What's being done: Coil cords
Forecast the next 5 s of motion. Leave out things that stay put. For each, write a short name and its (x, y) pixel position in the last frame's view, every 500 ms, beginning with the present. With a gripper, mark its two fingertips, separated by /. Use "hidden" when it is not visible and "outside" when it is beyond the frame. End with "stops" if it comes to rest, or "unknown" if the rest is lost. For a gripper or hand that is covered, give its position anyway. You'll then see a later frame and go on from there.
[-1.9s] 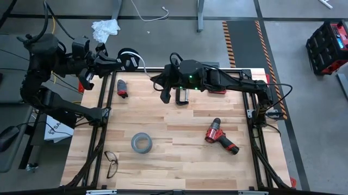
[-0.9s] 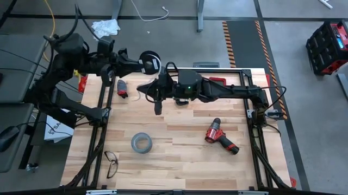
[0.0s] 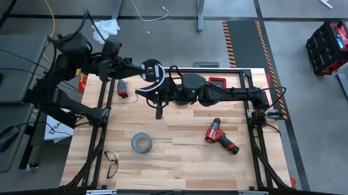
black cord spool: (151, 70) (152, 83) (150, 82) (149, 80) (150, 75) (155, 73) (157, 84) (149, 96) (141, 93) (126, 84) (129, 80)
white cord: (152, 83) (151, 86) (151, 84) (152, 86) (152, 86) (152, 84) (153, 89) (153, 99) (158, 113) (137, 90) (138, 81)
robot's left gripper: (145, 71)/(145, 71) (147, 85)/(147, 85) (144, 84)/(144, 84) (142, 78)/(142, 78) (144, 77)/(144, 77) (150, 70)/(150, 70) (152, 86)/(152, 86) (144, 96)/(144, 96) (135, 94)/(135, 94) (119, 87)/(119, 87) (124, 84)/(124, 84)
robot's right gripper: (136, 92)/(136, 92) (136, 88)/(136, 88) (136, 86)/(136, 86) (136, 94)/(136, 94) (136, 98)/(136, 98) (136, 97)/(136, 97) (136, 90)/(136, 90) (136, 85)/(136, 85) (137, 84)/(137, 84) (145, 85)/(146, 81) (148, 92)/(149, 85)

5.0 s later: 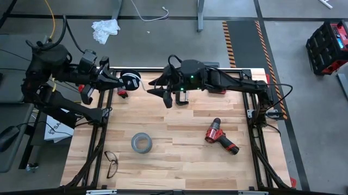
black cord spool: (129, 80) (131, 78) (133, 76) (136, 74) (147, 72) (152, 73) (151, 72) (151, 68) (152, 62) (156, 60) (156, 66)
white cord: (138, 81) (140, 81) (142, 81) (144, 81) (147, 85) (147, 87) (145, 87) (145, 84) (145, 81) (145, 79) (147, 78)
robot's left gripper: (124, 84)/(124, 84) (128, 81)/(128, 81) (129, 79)/(129, 79) (129, 79)/(129, 79) (144, 75)/(144, 75) (147, 78)/(147, 78) (146, 76)/(146, 76) (143, 71)/(143, 71) (145, 67)/(145, 67) (153, 64)/(152, 64) (150, 67)/(150, 67)
robot's right gripper: (148, 92)/(149, 85) (147, 93)/(148, 86) (148, 90)/(149, 86) (148, 89)/(149, 88) (144, 95)/(144, 95) (143, 91)/(143, 91) (142, 88)/(142, 88) (141, 85)/(141, 85) (142, 80)/(142, 80) (143, 78)/(143, 78) (145, 71)/(145, 71)

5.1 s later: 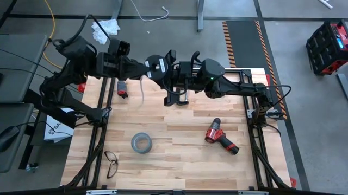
black cord spool: (156, 67) (150, 84) (139, 92) (138, 93) (143, 87) (147, 80) (148, 73) (144, 72) (135, 69) (131, 67) (131, 67)
white cord: (147, 78) (146, 83) (142, 88) (152, 104) (158, 101) (162, 94) (152, 72) (154, 79) (145, 72) (141, 68) (141, 68)
robot's left gripper: (150, 69)/(150, 69) (144, 86)/(144, 86) (134, 93)/(134, 93) (131, 92)/(131, 92) (133, 85)/(133, 85) (143, 84)/(143, 84) (144, 78)/(144, 78) (140, 76)/(140, 76) (130, 72)/(130, 72) stops
robot's right gripper: (145, 71)/(145, 71) (144, 68)/(144, 68) (144, 64)/(144, 64) (159, 57)/(159, 57) (215, 32)/(215, 32) (185, 81)/(185, 81) (168, 98)/(170, 91) (155, 95)/(156, 87) (149, 84)/(151, 80) stops

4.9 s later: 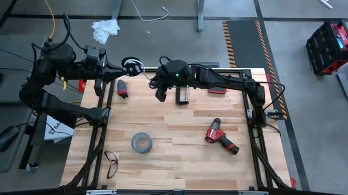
black cord spool: (131, 67) (131, 67) (132, 59) (144, 57) (147, 62) (141, 72) (135, 82) (130, 75) (128, 63) (129, 61) (128, 59)
white cord: (141, 68) (141, 68) (140, 66) (145, 72) (144, 77) (140, 81) (136, 84) (135, 78) (135, 68) (137, 68) (138, 66)
robot's left gripper: (128, 71)/(128, 72) (128, 72)/(128, 72) (127, 66)/(127, 66) (140, 61)/(140, 61) (148, 62)/(148, 62) (143, 66)/(143, 66) (136, 75)/(136, 75) (116, 76)/(116, 76) (124, 69)/(124, 69) (122, 66)/(122, 66) (122, 63)/(122, 64)
robot's right gripper: (150, 84)/(151, 81) (151, 82)/(151, 80) (150, 85)/(150, 85) (145, 95)/(145, 95) (139, 91)/(139, 91) (138, 89)/(138, 89) (136, 92)/(137, 87) (136, 100)/(136, 93) (140, 86)/(142, 79) (143, 81)/(146, 75) (143, 84)/(146, 78)

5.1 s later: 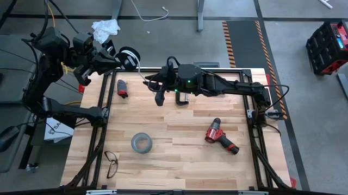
black cord spool: (128, 58) (128, 58) (135, 57) (144, 59) (151, 64) (150, 74) (146, 90) (139, 101) (135, 95) (134, 75) (134, 70)
white cord: (138, 66) (140, 68) (144, 68) (149, 69) (152, 73) (151, 80) (150, 88) (142, 88) (139, 84) (138, 73) (139, 70)
robot's left gripper: (122, 63)/(122, 63) (122, 64)/(122, 64) (127, 62)/(127, 62) (136, 63)/(136, 63) (144, 65)/(144, 65) (144, 75)/(144, 75) (140, 91)/(140, 91) (134, 101)/(134, 101) (131, 97)/(131, 97) (131, 78)/(131, 78) (129, 72)/(129, 72)
robot's right gripper: (144, 83)/(145, 78) (147, 84)/(147, 83) (146, 87)/(146, 87) (145, 89)/(145, 88) (141, 87)/(141, 87) (140, 84)/(140, 84) (139, 82)/(139, 82) (141, 78)/(141, 78) (144, 78)/(144, 78) stops

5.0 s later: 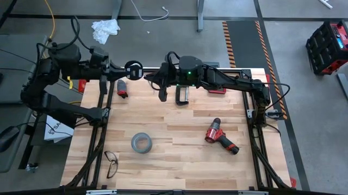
black cord spool: (134, 70) (132, 60) (126, 58) (122, 58) (123, 59) (123, 59) (124, 59) (126, 58) (138, 64) (148, 80) (144, 87)
white cord: (139, 70) (140, 61) (136, 62) (134, 61) (133, 61) (134, 61) (134, 62) (136, 63) (142, 69) (147, 81) (145, 86)
robot's left gripper: (129, 72)/(129, 72) (130, 65)/(130, 65) (124, 63)/(124, 63) (119, 62)/(119, 62) (120, 63)/(120, 63) (120, 63)/(120, 63) (121, 63)/(121, 63) (121, 63)/(121, 63) (138, 61)/(138, 61) (143, 78)/(143, 78) (136, 93)/(136, 93)
robot's right gripper: (145, 79)/(145, 79) (146, 80)/(146, 78) (145, 82)/(145, 80) (144, 84)/(147, 77) (147, 77)/(150, 71) (146, 80)/(148, 73) (148, 78)/(150, 72) (148, 77)/(149, 75) (143, 91)/(143, 91) (138, 90)/(138, 90) (136, 90)/(136, 90)

